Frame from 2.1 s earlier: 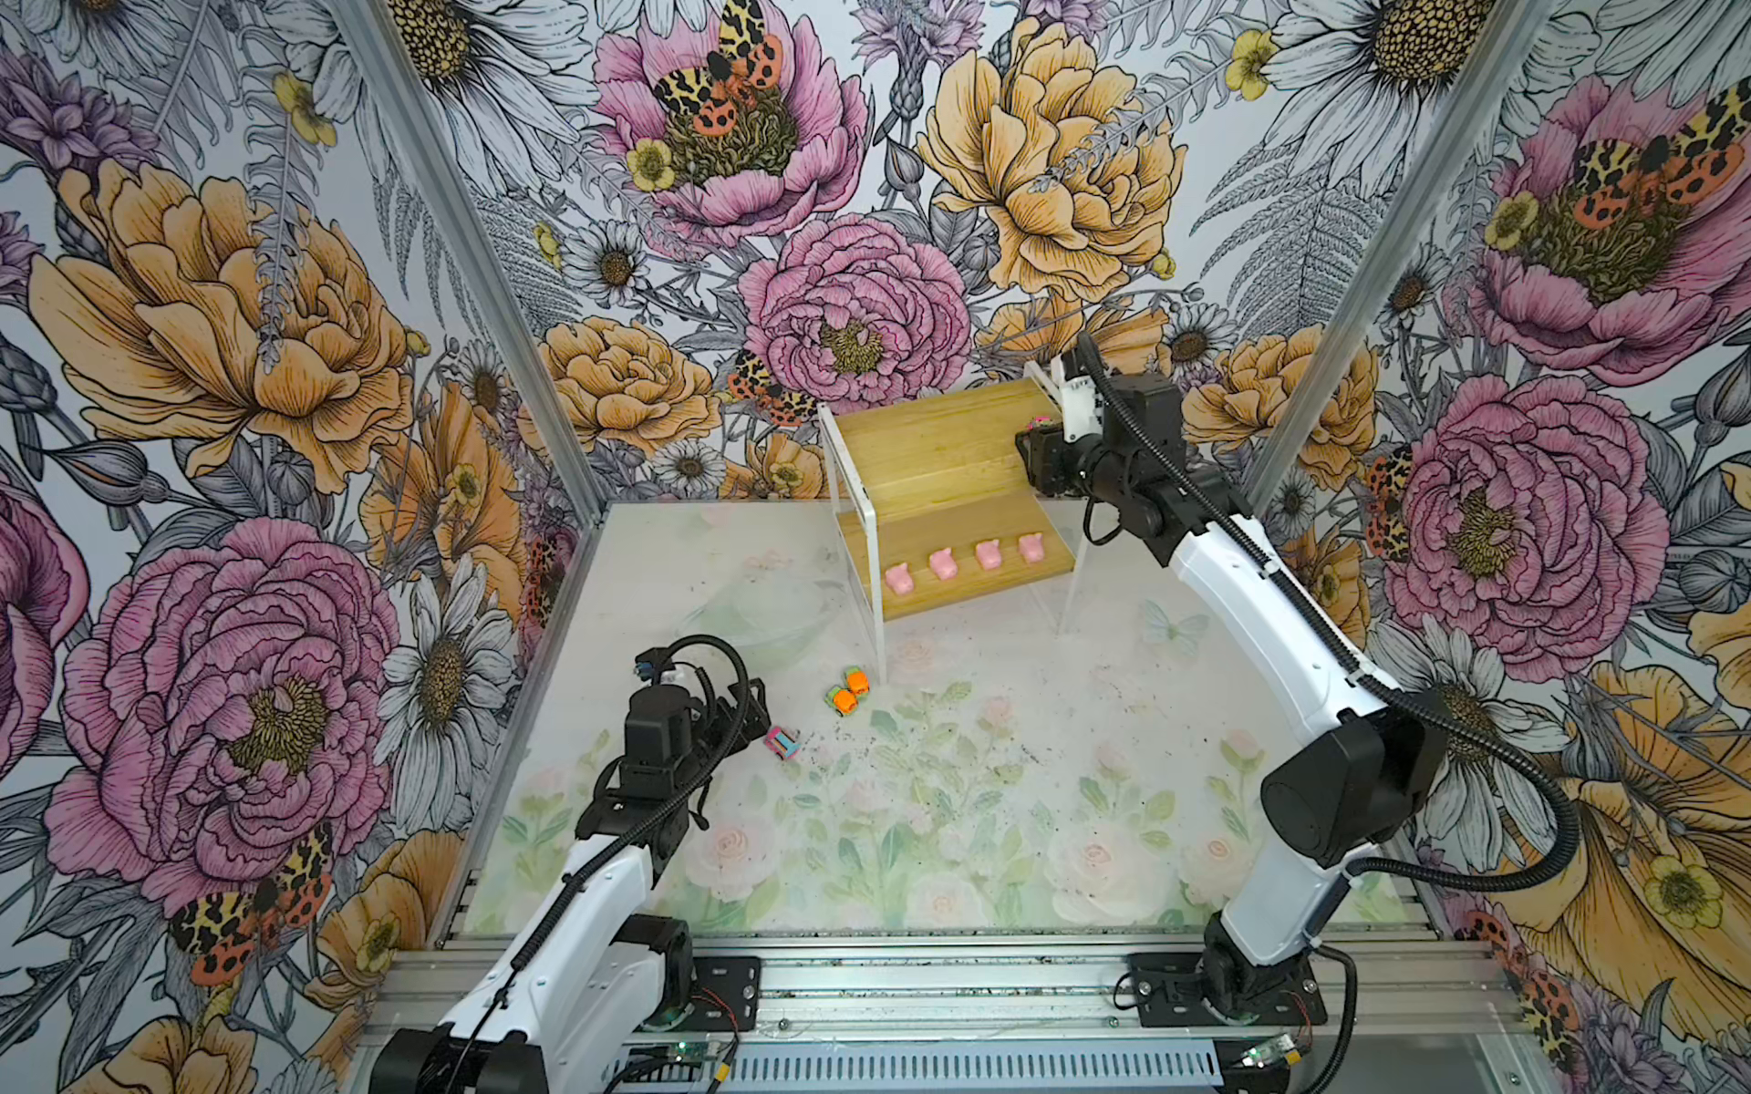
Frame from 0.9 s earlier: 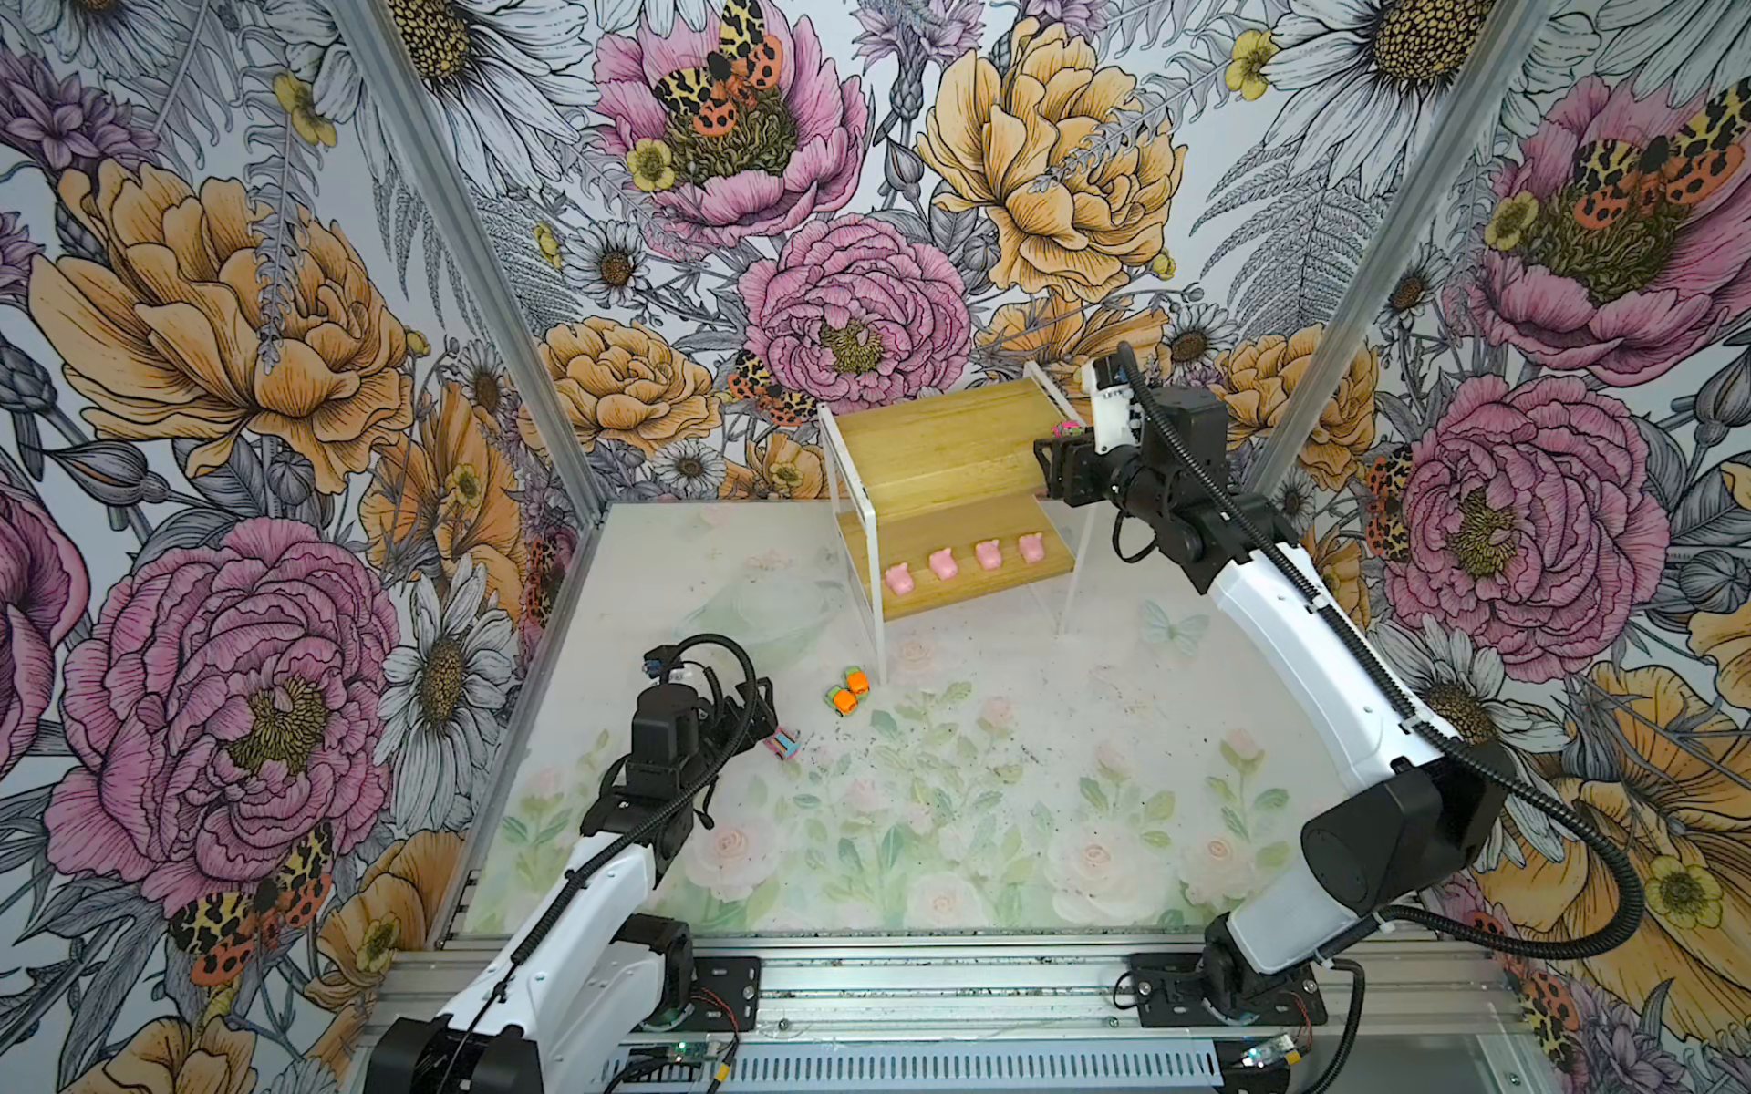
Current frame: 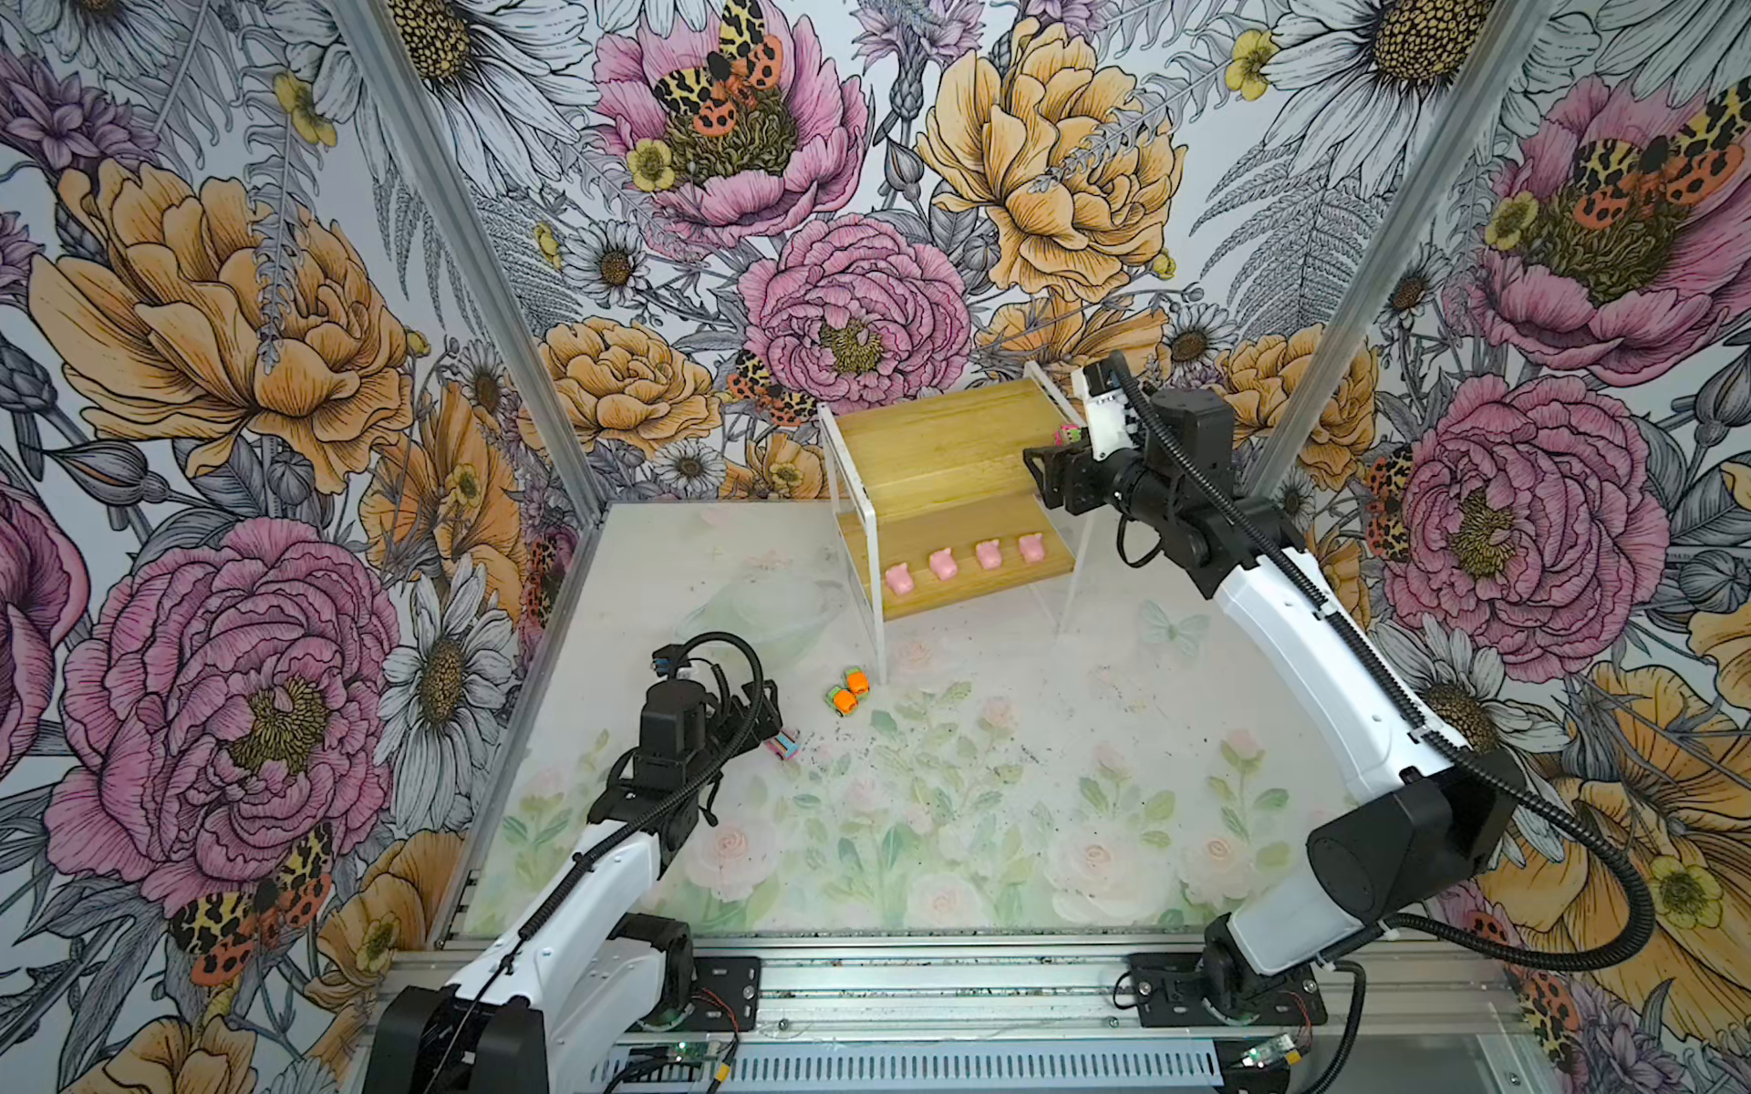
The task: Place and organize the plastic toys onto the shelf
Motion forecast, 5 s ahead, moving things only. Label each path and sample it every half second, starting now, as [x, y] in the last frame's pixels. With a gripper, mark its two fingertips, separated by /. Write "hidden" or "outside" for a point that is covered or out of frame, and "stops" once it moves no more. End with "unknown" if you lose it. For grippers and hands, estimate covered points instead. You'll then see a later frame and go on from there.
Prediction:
pink and blue toy car: [783, 741] [783, 741] [783, 741] [783, 741] [783, 741] [783, 741] [783, 741] [782, 741] [780, 738] [782, 738] [815, 708]
left gripper: [774, 684]/[783, 725] [774, 684]/[783, 725] [774, 681]/[783, 722] [761, 672]/[769, 713] [746, 671]/[755, 712] [741, 676]/[750, 719] stops
right gripper: [1023, 454]/[1070, 443] [1023, 454]/[1070, 443] [1032, 451]/[1084, 446] [919, 666]/[947, 618] [835, 781]/[850, 725] [780, 755]/[802, 708] [763, 770]/[774, 714] [761, 764]/[775, 715] [761, 754]/[777, 720] [763, 750]/[782, 725] [797, 722]/[816, 697]

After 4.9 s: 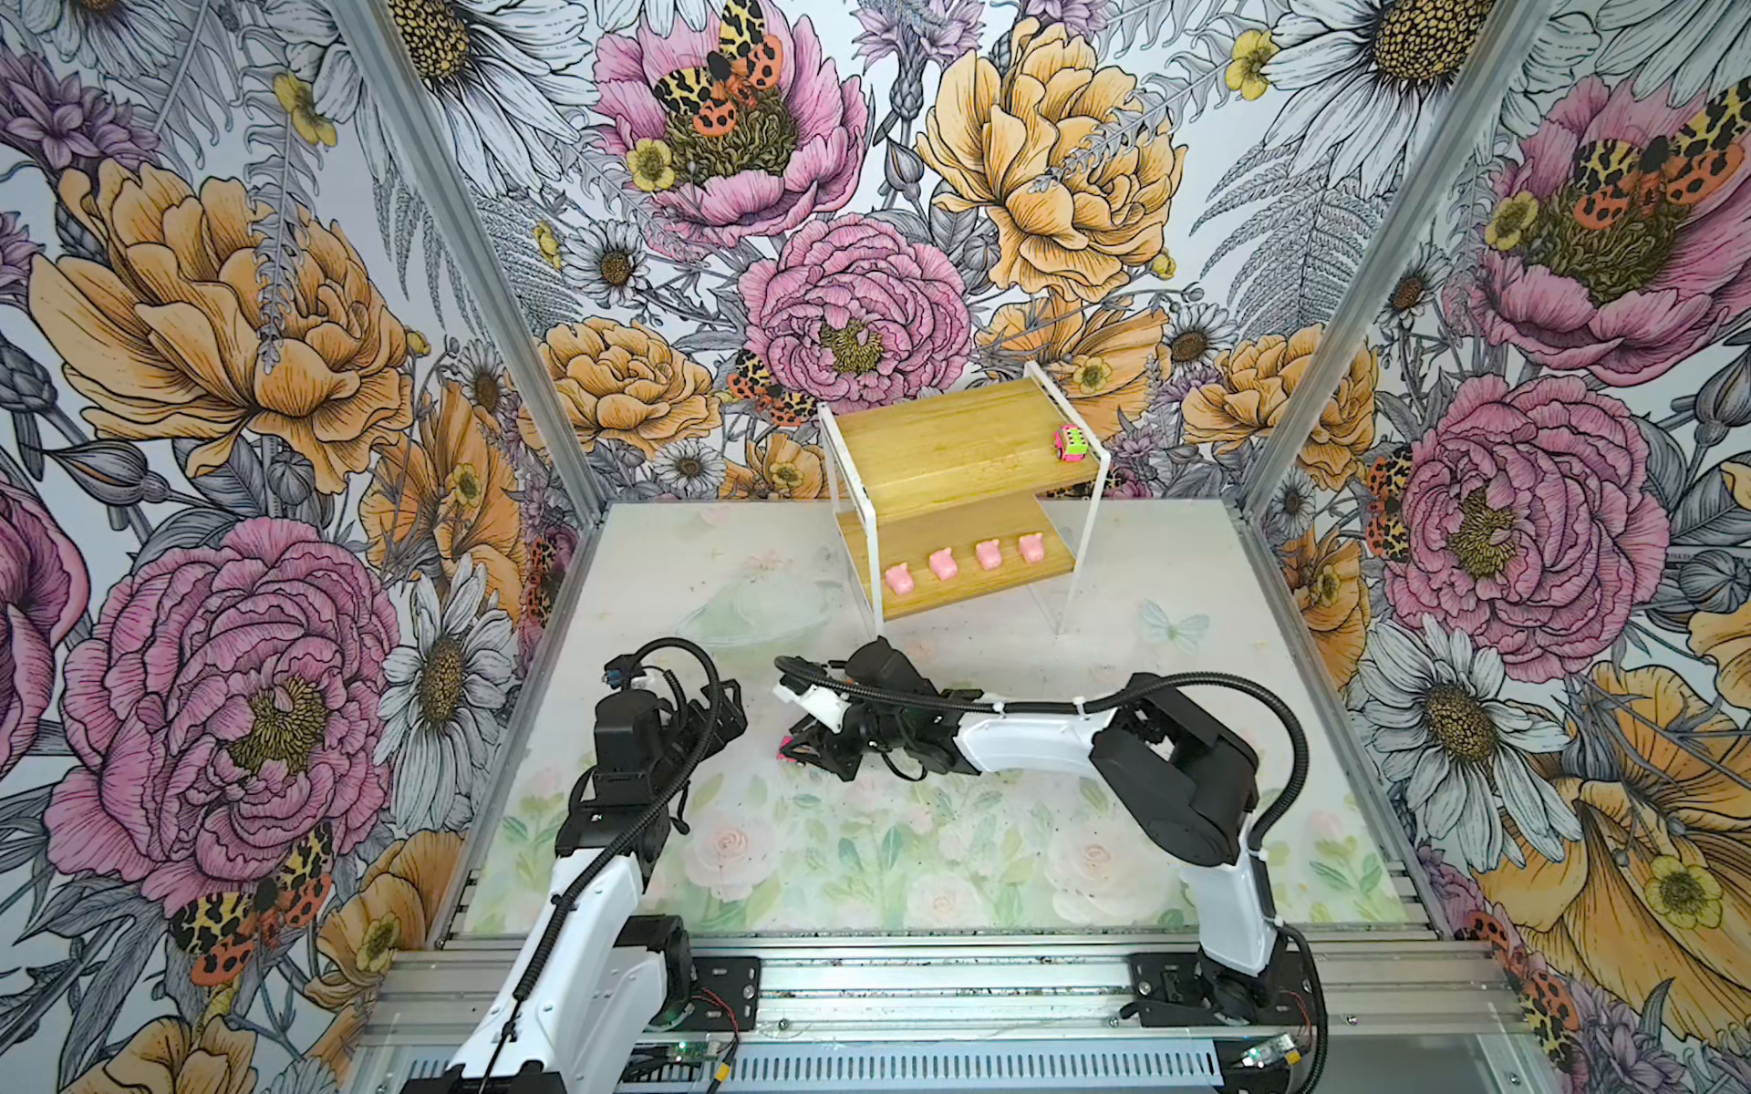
pink and blue toy car: [799, 738] [922, 511] [988, 432] hidden hidden hidden [1020, 440] stops
right gripper: [780, 752]/[799, 728] [911, 522]/[930, 498] [979, 432]/[1003, 425] [1008, 432]/[1030, 429] [1007, 432]/[1032, 429] [997, 437]/[1037, 429] [986, 501]/[1023, 483] [890, 719]/[921, 674] [853, 745]/[875, 701] [831, 737]/[853, 698] [822, 729]/[844, 693]

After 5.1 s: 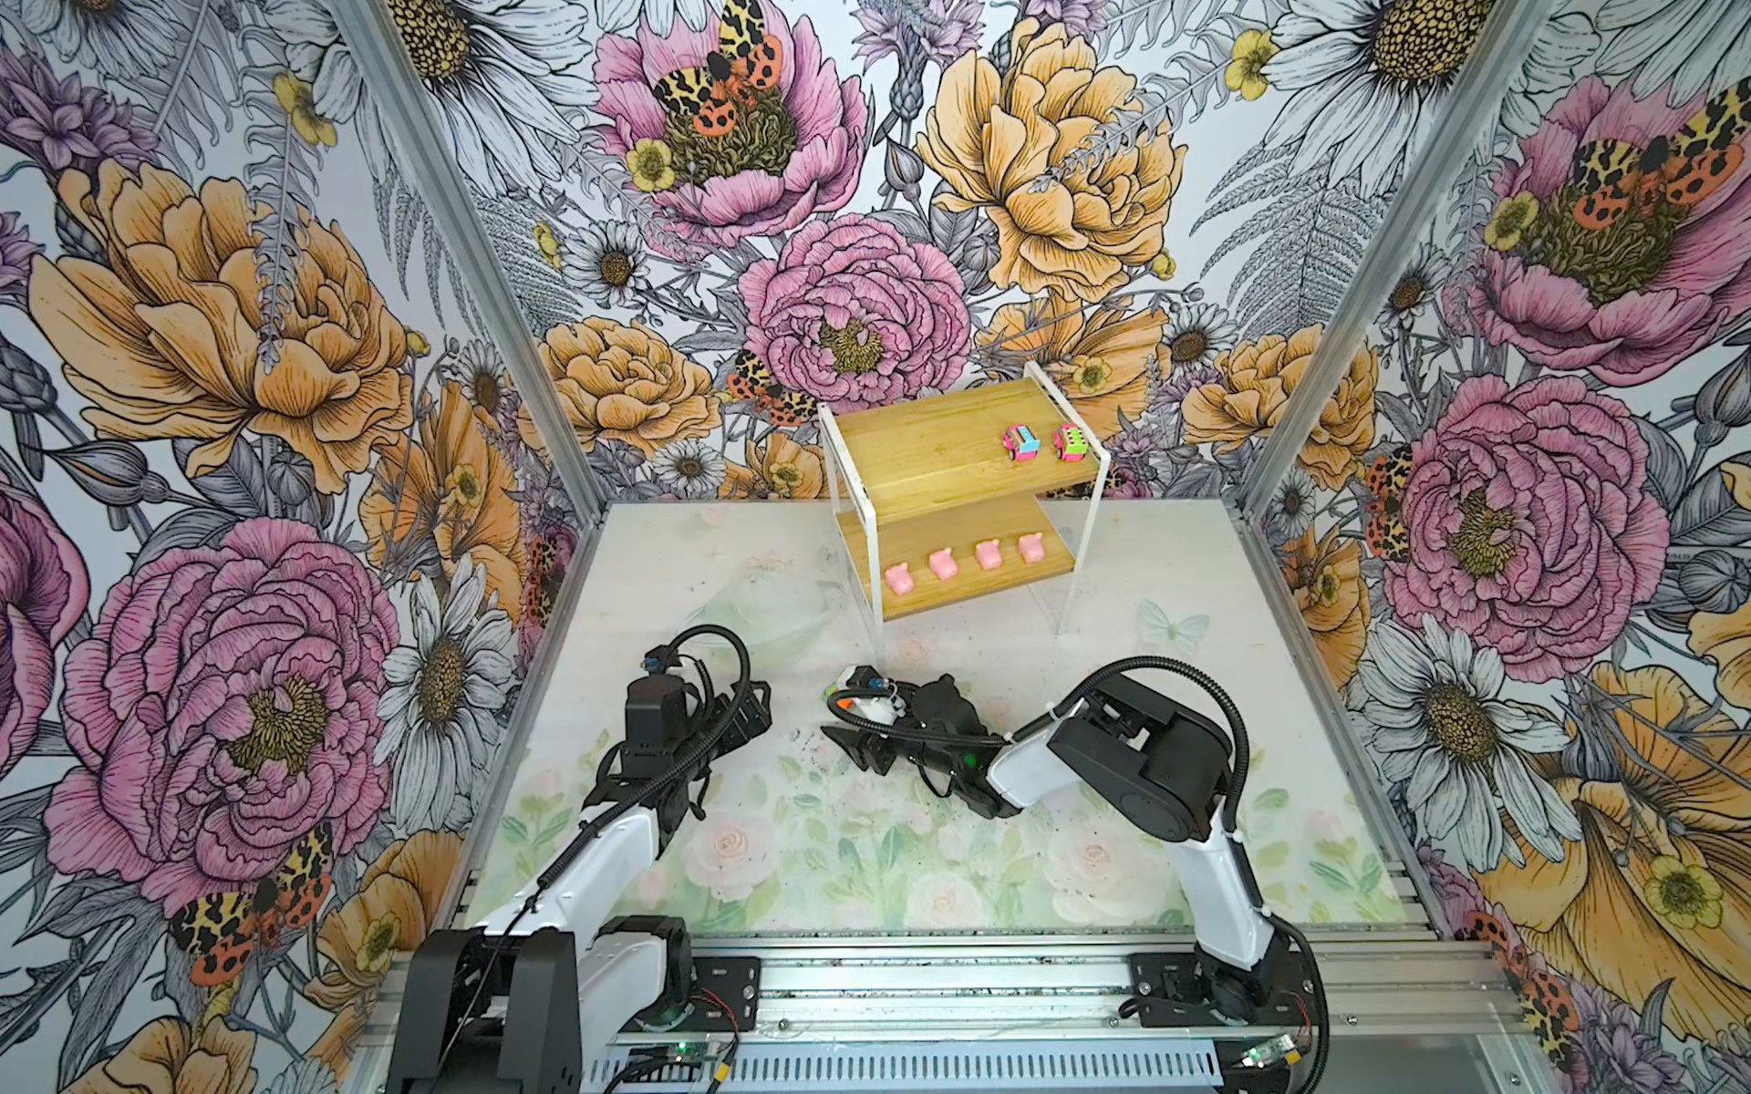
orange and green toy car: [843, 700] [829, 684] [832, 684] [826, 684] [823, 684] [826, 679] [841, 642] [856, 604] [968, 472] hidden hidden
right gripper: [821, 728]/[843, 692] [815, 725]/[837, 686] [813, 708]/[840, 676] [807, 703]/[835, 673] [802, 700]/[832, 674] [808, 690]/[835, 671] [825, 653]/[851, 632] [843, 615]/[867, 593] [950, 477]/[979, 467] [985, 429]/[1014, 423] [971, 442]/[998, 436]

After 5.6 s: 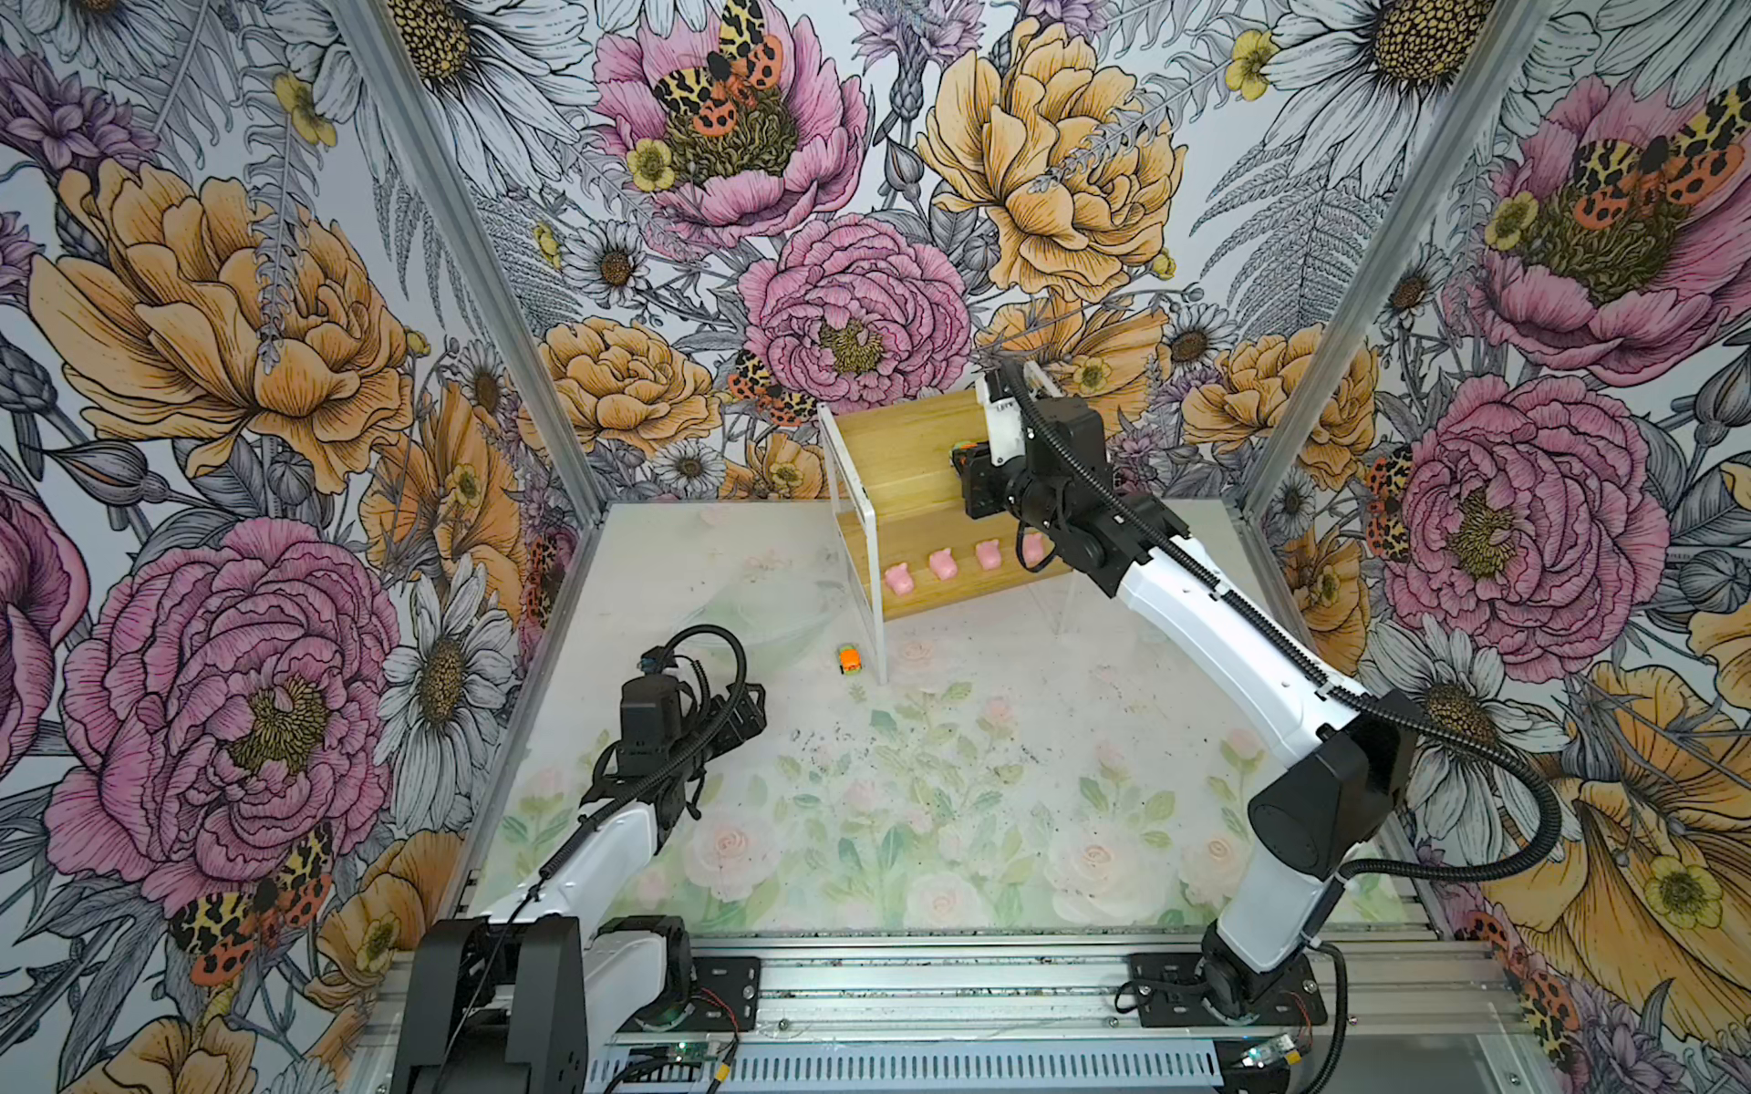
left gripper: [761, 686]/[766, 725] [761, 686]/[766, 725] [778, 682]/[782, 718] [799, 675]/[802, 709] [859, 643]/[862, 676] [859, 651]/[865, 681] [865, 648]/[870, 678] [864, 643]/[872, 673] [855, 643]/[864, 673] [851, 645]/[860, 673] [833, 630]/[844, 660]
right gripper: [955, 457]/[980, 451] [938, 462]/[982, 451] [922, 548]/[964, 531] [903, 655]/[942, 630] [949, 651]/[996, 637] [977, 656]/[1026, 637] stops

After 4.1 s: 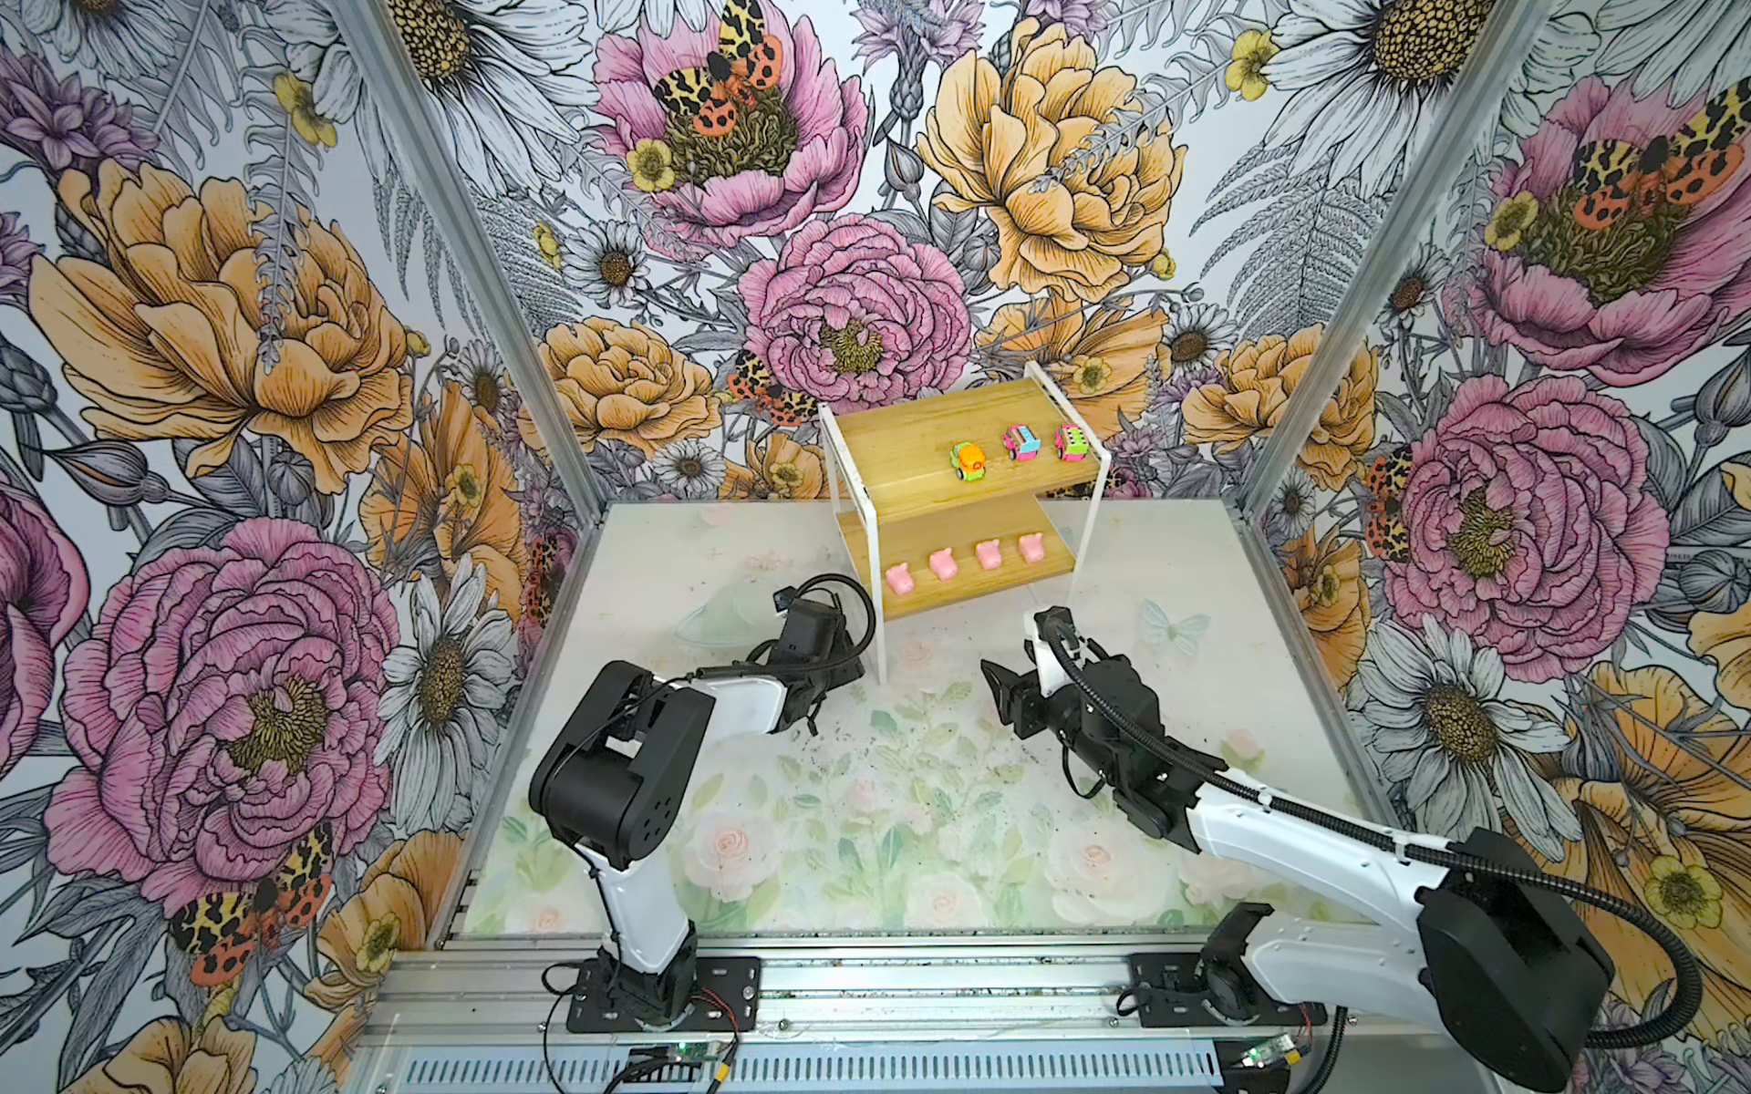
left gripper: [854, 643]/[862, 673] [851, 645]/[859, 673] [829, 626]/[840, 656] [840, 622]/[844, 645] [851, 618]/[848, 635] [844, 613]/[842, 623] [838, 609]/[836, 618] [838, 605]/[835, 613] [841, 606]/[838, 614] stops

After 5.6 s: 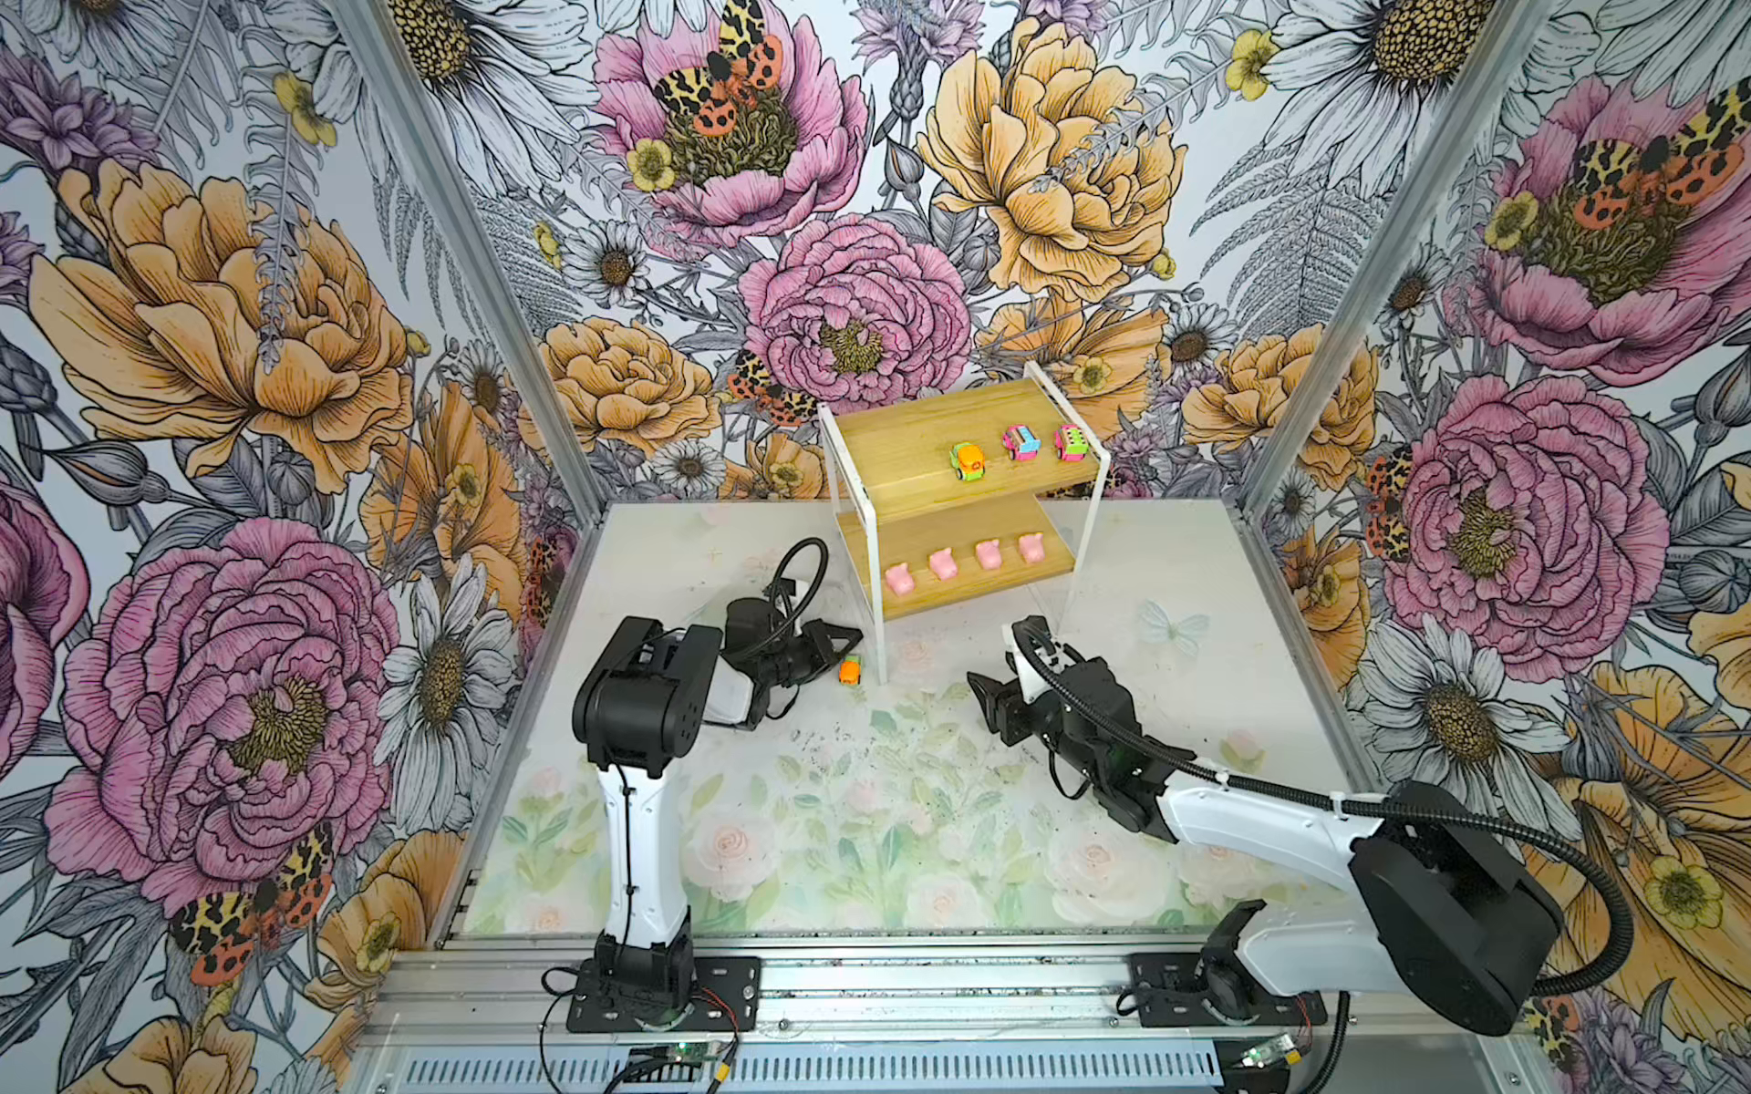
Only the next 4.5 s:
orange and green toy car: [848, 670] [851, 678] [851, 691] [853, 709] [856, 717] [874, 718] stops
left gripper: [862, 632]/[856, 643] [858, 644]/[854, 653] [858, 660]/[852, 669] [857, 684]/[851, 695] [845, 717]/[840, 725] [867, 722]/[861, 732] [856, 725]/[851, 738] [818, 703]/[813, 733] [796, 713]/[793, 745] [792, 714]/[789, 747]
right gripper: [966, 676]/[1007, 654] [968, 676]/[1010, 654] [970, 676]/[1011, 655] [962, 681]/[1005, 659] [944, 692]/[988, 667] [942, 701]/[984, 673] [922, 719]/[963, 686] [873, 747]/[900, 706] [866, 735]/[893, 703] [866, 727]/[892, 705]

